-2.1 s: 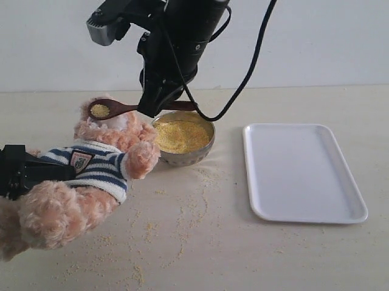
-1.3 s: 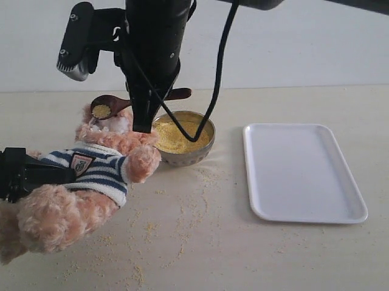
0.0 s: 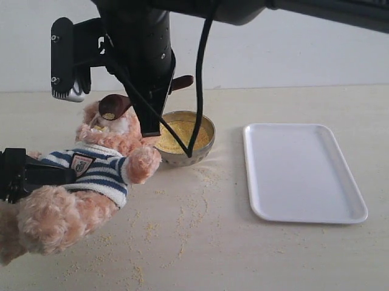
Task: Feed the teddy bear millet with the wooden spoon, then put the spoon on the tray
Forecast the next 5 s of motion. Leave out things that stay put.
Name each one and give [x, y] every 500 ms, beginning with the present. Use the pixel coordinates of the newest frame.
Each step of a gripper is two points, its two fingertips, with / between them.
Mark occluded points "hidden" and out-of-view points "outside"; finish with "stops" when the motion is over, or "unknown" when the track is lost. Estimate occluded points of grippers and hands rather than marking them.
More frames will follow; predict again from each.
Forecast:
wooden spoon: [142, 96] [131, 93] [130, 90] [139, 92] [189, 78] [213, 82] [204, 106] [201, 119] [198, 128] [196, 132] [198, 139]
teddy bear in striped sweater: [78, 185] [78, 185] [78, 185] [78, 185] [78, 185] [75, 178] [71, 167] stops
robot's left gripper: [73, 181]/[79, 175] [73, 181]/[79, 175] [73, 181]/[79, 175] [73, 181]/[79, 175] [73, 181]/[79, 175] [73, 181]/[79, 175] [68, 167]/[74, 160] [62, 164]/[69, 158] stops
robot's right gripper: [152, 102]/[151, 92] [140, 99]/[139, 89] [138, 96]/[135, 86] [135, 101]/[135, 91] [199, 83]/[202, 76] [225, 103]/[227, 96] [214, 117]/[215, 110] [210, 120]/[210, 113] [204, 132]/[204, 126] [202, 136]/[202, 130] [204, 145]/[206, 139]

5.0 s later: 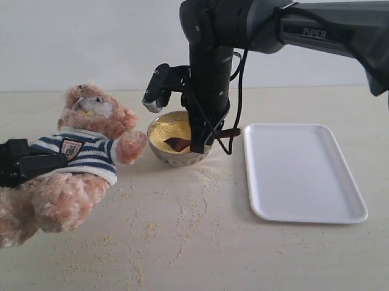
wooden spoon: [198, 139] [204, 139] [205, 124] [213, 124] [212, 125] [208, 125] [205, 112] [191, 89] [167, 93] [141, 103] [131, 106]
teddy bear in striped sweater: [68, 168] [68, 168] [68, 168] [68, 168] [68, 169] [69, 172] [69, 175] [72, 186] stops
robot's left gripper: [62, 164]/[69, 158] [62, 164]/[69, 158] [62, 164]/[69, 158] [62, 164]/[69, 158] [62, 165]/[69, 159] [63, 167]/[70, 162] [63, 170]/[71, 165] [66, 178]/[73, 173] [67, 183]/[74, 177] stops
robot's right gripper: [204, 145]/[206, 139] [206, 145]/[208, 140] [211, 129]/[214, 123] [218, 129]/[220, 123] [216, 132]/[218, 126] [214, 131]/[218, 127] [209, 121]/[213, 117] [196, 91]/[200, 88] [171, 86]/[176, 84] [144, 112]/[148, 107] [147, 112]/[150, 106]

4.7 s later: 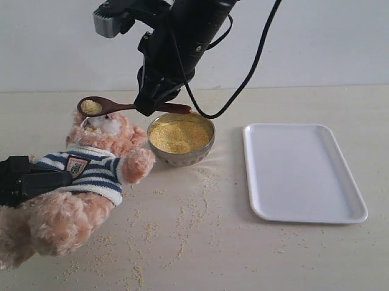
wooden spoon: [130, 107] [132, 106] [133, 105] [135, 104] [134, 102] [133, 101] [130, 98] [128, 95] hidden hidden hidden
robot's right gripper: [139, 113]/[143, 107] [151, 111]/[154, 105] [148, 114]/[149, 106] [147, 109]/[147, 100] [148, 107]/[149, 98] [136, 104]/[135, 95] [142, 105]/[141, 96] [129, 100]/[127, 91] [138, 101]/[135, 91] [131, 109]/[129, 99] [136, 119]/[136, 110]

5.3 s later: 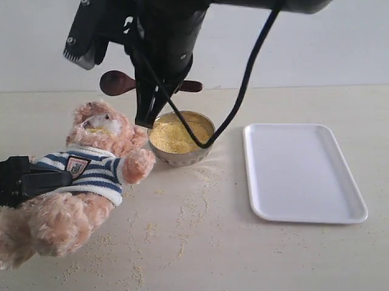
wooden spoon: [147, 84] [209, 56] [266, 56] [292, 74] [295, 92] [294, 96] [293, 96] [293, 97] [293, 98] [294, 99] [295, 101]
teddy bear in striped sweater: [72, 187] [70, 182] [75, 177] [81, 178] [84, 181] [89, 182] stops
robot's left gripper: [67, 183]/[74, 177] [66, 177]/[73, 170] [71, 171]/[80, 168] [72, 165]/[82, 163] [80, 180]/[89, 177] [72, 182]/[97, 174] [68, 184]/[102, 172] [17, 156]/[53, 136] outside outside outside
robot's right gripper: [156, 92]/[159, 83] [214, 59]/[220, 56] [269, 48]/[276, 46] [297, 102]/[304, 100] [294, 103]/[301, 101] [293, 102]/[300, 101] [291, 103]/[298, 101] [291, 103]/[298, 101] [291, 104]/[298, 102] [292, 106]/[299, 104] [292, 107]/[299, 105]

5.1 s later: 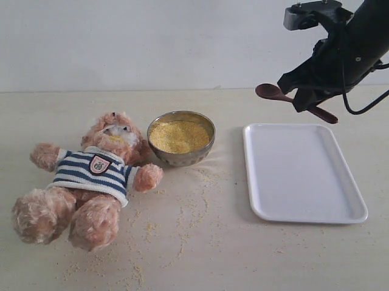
wooden spoon: [295, 102] [296, 102] [302, 104] [318, 134] [315, 146] [311, 158] [309, 164] [308, 167] stops
robot's right gripper: [293, 108]/[300, 107] [294, 109]/[301, 107] [300, 110]/[307, 108] [317, 142]/[325, 140] [311, 156]/[319, 154] [309, 170]/[316, 168] [308, 174]/[315, 173] [307, 179]/[315, 177] [310, 172]/[323, 169] [382, 85]/[383, 85] outside

